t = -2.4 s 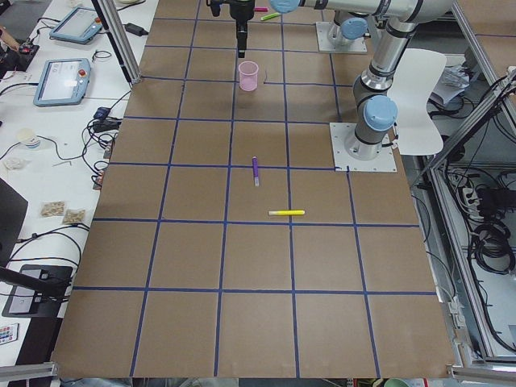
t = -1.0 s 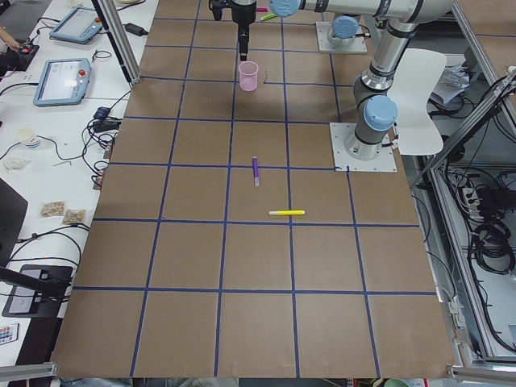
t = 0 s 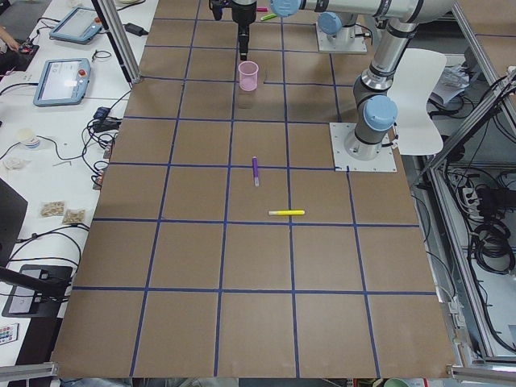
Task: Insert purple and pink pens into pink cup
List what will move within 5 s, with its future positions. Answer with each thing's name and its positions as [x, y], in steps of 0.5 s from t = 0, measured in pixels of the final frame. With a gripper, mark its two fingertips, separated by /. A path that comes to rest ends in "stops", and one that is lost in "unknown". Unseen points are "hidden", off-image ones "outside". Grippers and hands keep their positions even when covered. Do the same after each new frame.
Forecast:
pink pen: [258, 10] [258, 10] [258, 10] [258, 10] hidden hidden hidden hidden [235, 27] [238, 34] [242, 42]
robot's left gripper: [244, 60]/[244, 45] [244, 60]/[244, 45] [244, 60]/[244, 44] [244, 60]/[244, 44] [244, 60]/[244, 45] [246, 78]/[247, 63] [242, 114]/[251, 101] [247, 129]/[258, 116] [248, 142]/[260, 132] [250, 153]/[264, 139] [248, 158]/[262, 146]
robot's right gripper: outside [260, 1]/outside [261, 8]/outside [263, 12]/[265, 4] [265, 12]/[266, 6] [266, 10]/[266, 8] outside [250, 4]/[252, 2] [242, 26]/[244, 26] [241, 33]/[244, 33] [248, 44]/[251, 44]

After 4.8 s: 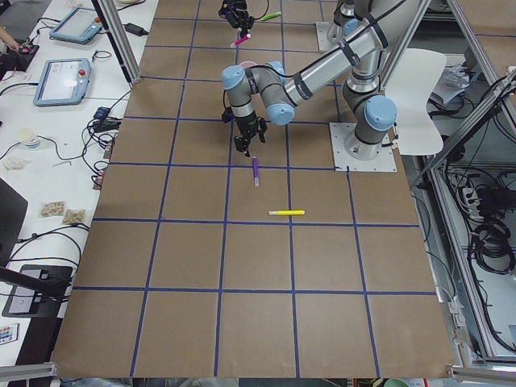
purple pen: [256, 171] [256, 171] [256, 171] [256, 171] [256, 171] [256, 171] [256, 171] [257, 172] [260, 173] [254, 158] [244, 137]
pink pen: [240, 40] [246, 46] [253, 53] [256, 57] [257, 59] [258, 62] [250, 72] [247, 76] stops
robot's left gripper: [249, 156]/[263, 143] [247, 162]/[262, 150] [246, 165]/[261, 152] [246, 166]/[261, 153] [247, 168]/[261, 155] [248, 170]/[262, 157] [249, 170]/[260, 160] [249, 170]/[258, 161] [251, 168]/[254, 165] [247, 166]/[250, 163] [234, 142]/[236, 140]
robot's right gripper: [246, 40]/[249, 40] [253, 49]/[256, 49] [260, 54]/[263, 54] [262, 56]/[264, 56] [263, 58]/[266, 58] [263, 60]/[266, 60] [259, 60]/[269, 59] [248, 50]/[261, 48] [231, 22]/[244, 17] [232, 3]/outside outside

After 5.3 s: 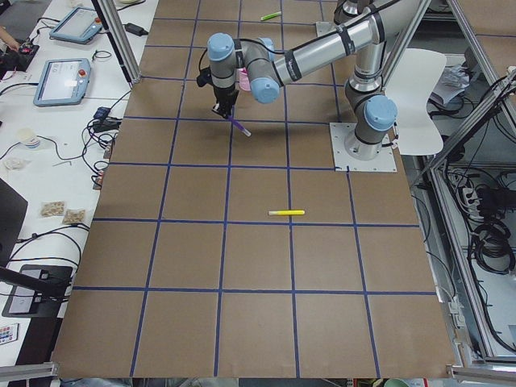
purple pen: [239, 126] [237, 93] [235, 59] [239, 56] [244, 61] [245, 66] [246, 70] stops
robot's left gripper: [227, 119]/[229, 116] [223, 70]/[226, 68] [223, 45]/[225, 43] [233, 49]/[235, 46] [236, 56]/[237, 53] [236, 57]/[238, 54] [236, 59]/[239, 53] [230, 58]/[237, 45] [228, 63]/[236, 48] [242, 58]/[250, 44] [238, 55]/[245, 40]

